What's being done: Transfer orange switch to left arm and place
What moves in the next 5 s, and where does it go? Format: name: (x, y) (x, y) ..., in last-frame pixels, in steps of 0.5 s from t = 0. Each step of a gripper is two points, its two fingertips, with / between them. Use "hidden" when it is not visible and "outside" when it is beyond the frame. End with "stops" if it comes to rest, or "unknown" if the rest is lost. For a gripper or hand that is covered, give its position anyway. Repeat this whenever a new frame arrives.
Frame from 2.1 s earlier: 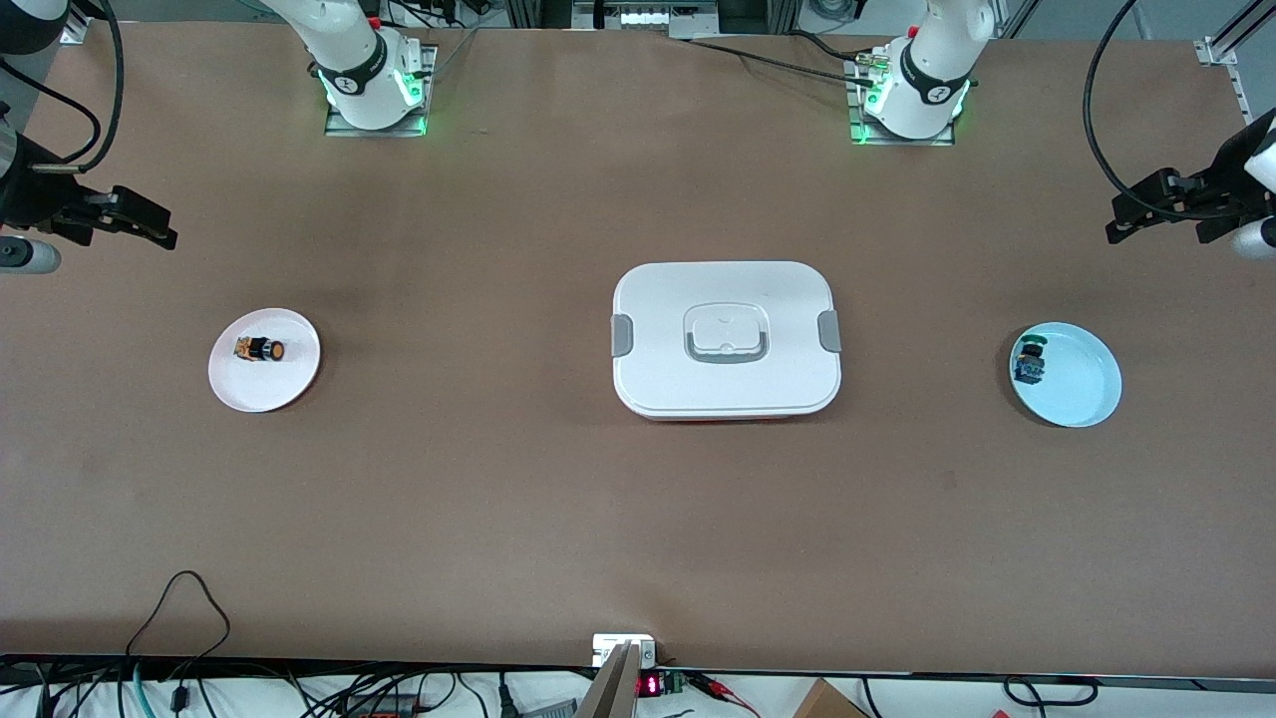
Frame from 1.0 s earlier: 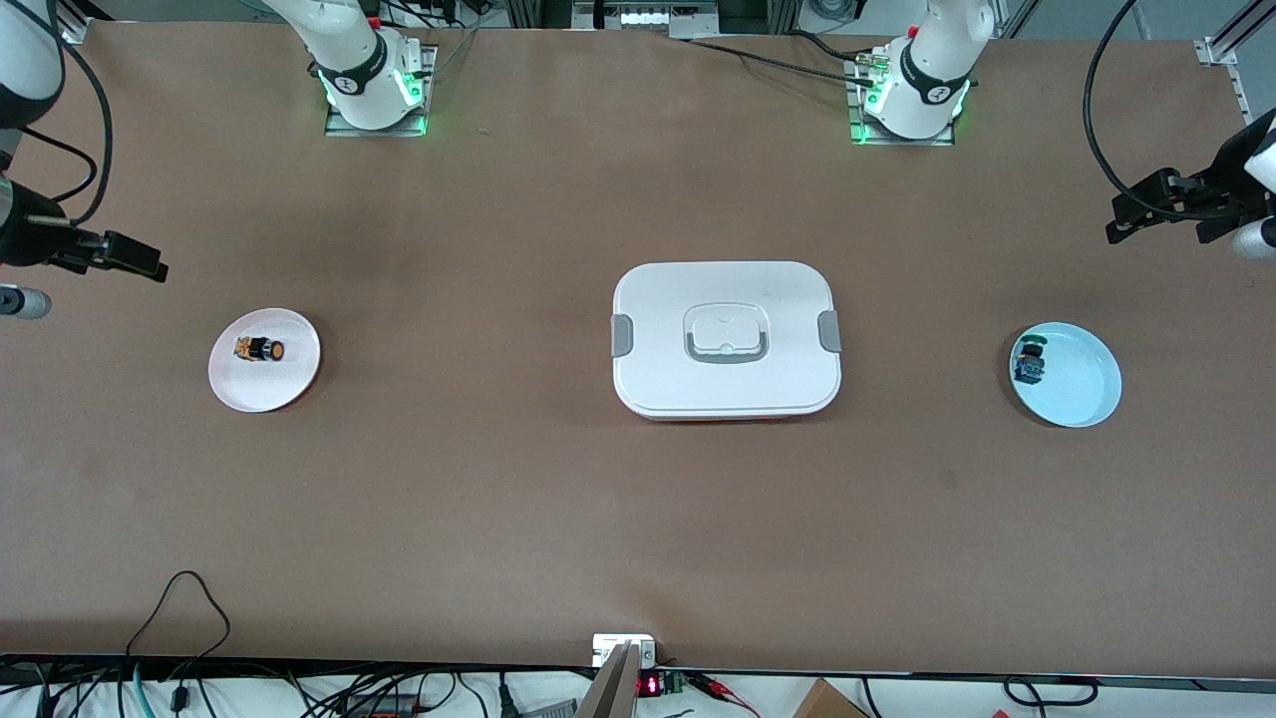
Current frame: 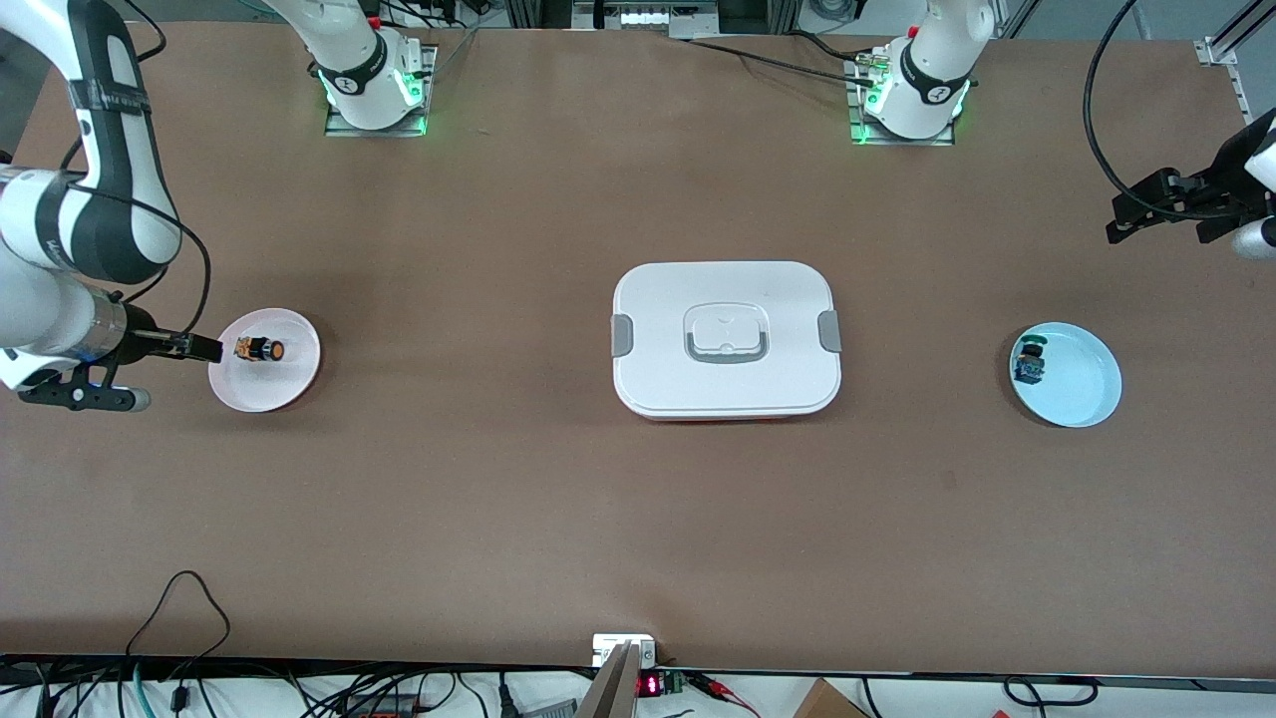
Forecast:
orange switch: (259, 349) (259, 349) (259, 349) (259, 349) (259, 349) (259, 349) (256, 349) (242, 350) (237, 353) (259, 349) (335, 328)
robot's right gripper: (153, 348)/(215, 355) (186, 346)/(242, 351) (211, 347)/(264, 351) (223, 344)/(274, 347) (229, 346)/(280, 350) (236, 347)/(285, 353) (243, 350)/(281, 354) (229, 357)/(269, 356) (223, 369)/(267, 360) (247, 363)/(293, 347) (328, 349)/(371, 315)

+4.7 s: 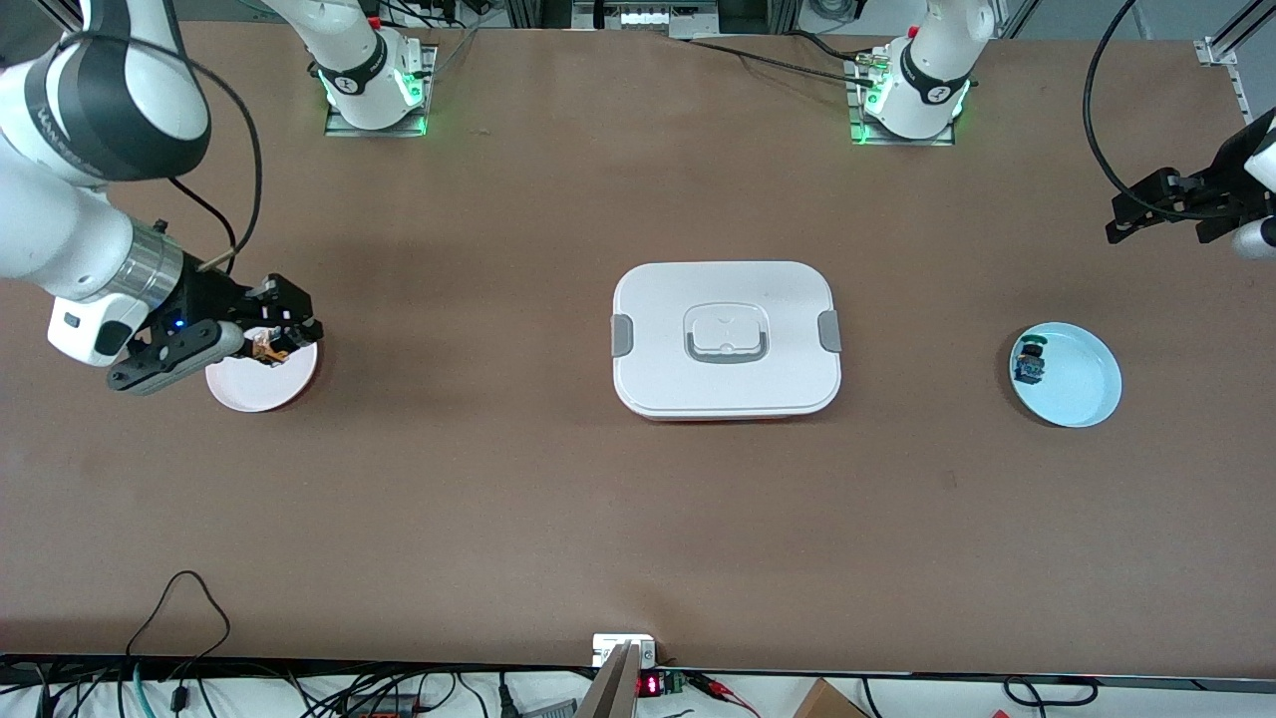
orange switch: (271, 345) (382, 315) (487, 279) (580, 257) (635, 252) (674, 242) (682, 241) stops
robot's left gripper: (1112, 236)/(1196, 236) (1105, 243)/(1187, 243) (1094, 245)/(1173, 245) (1043, 196)/(1092, 207) (954, 211)/(954, 221) (819, 214)/(820, 244) (743, 217)/(749, 262) (699, 221)/(710, 260) (676, 234)/(689, 266) (670, 240)/(678, 255) (671, 239)/(677, 251)
robot's right gripper: (270, 356)/(315, 334) (386, 335)/(422, 292) (489, 317)/(500, 258) (603, 286)/(600, 226) (654, 284)/(651, 222) (695, 279)/(696, 215) (699, 278)/(701, 214) stops

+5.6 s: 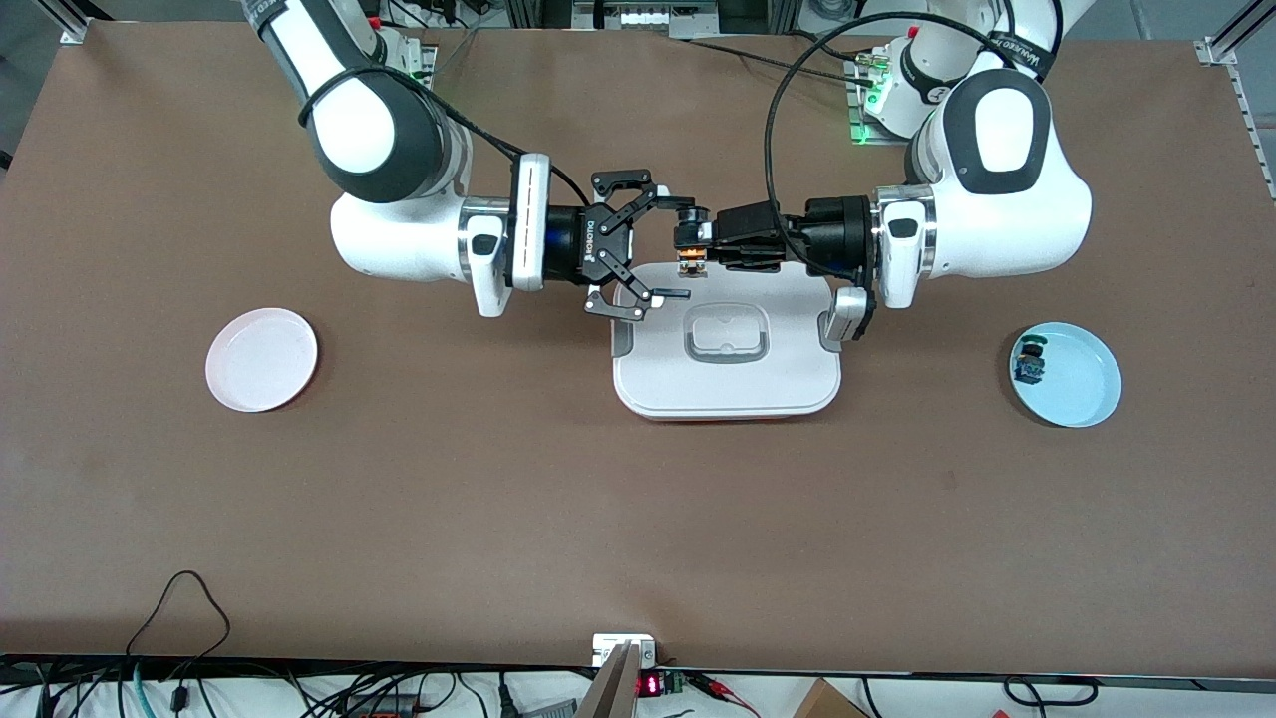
orange switch: (692, 245) (789, 258) (910, 274) (1062, 298) (1073, 342) (1078, 355) (1081, 364) stops
robot's left gripper: (675, 239)/(681, 252) (726, 251)/(731, 264) (908, 267)/(919, 276) (1052, 299)/(1077, 305) (1069, 346)/(1094, 352) (1074, 365)/(1098, 371) (1072, 368)/(1106, 376) (1108, 386)/(1171, 401) (1139, 355)/(1206, 376) (1122, 324)/(1197, 354) (1091, 271)/(1172, 300)
robot's right gripper: (690, 291)/(694, 208) (620, 324)/(632, 241) (540, 340)/(555, 257) (456, 338)/(462, 259) (372, 320)/(383, 254) (327, 302)/(370, 271) (239, 280)/(303, 268) (114, 278)/(190, 276) (68, 251)/(151, 254) (98, 242)/(175, 245) (95, 236)/(171, 241)

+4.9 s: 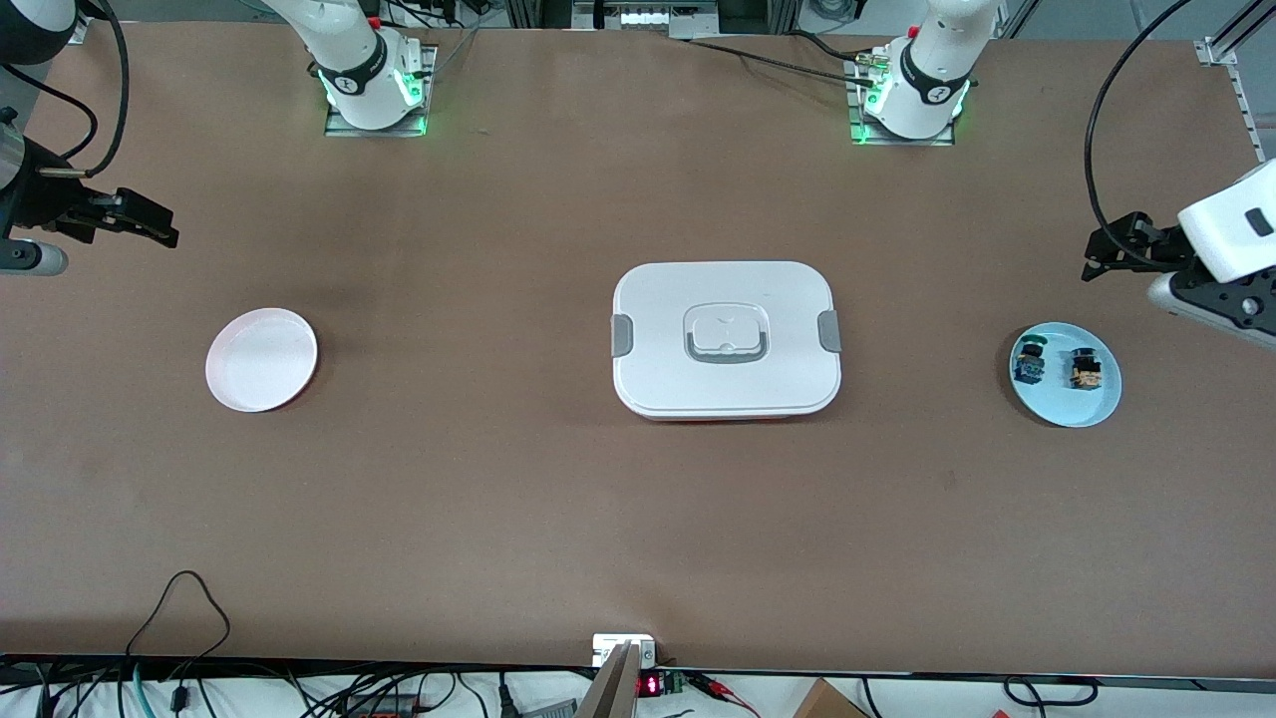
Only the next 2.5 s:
robot's left gripper: (1088, 274)/(1169, 304) (1108, 254)/(1189, 274) (1151, 244)/(1229, 249) (1133, 255)/(1208, 258) (1117, 261)/(1193, 261) (1118, 268)/(1195, 268)

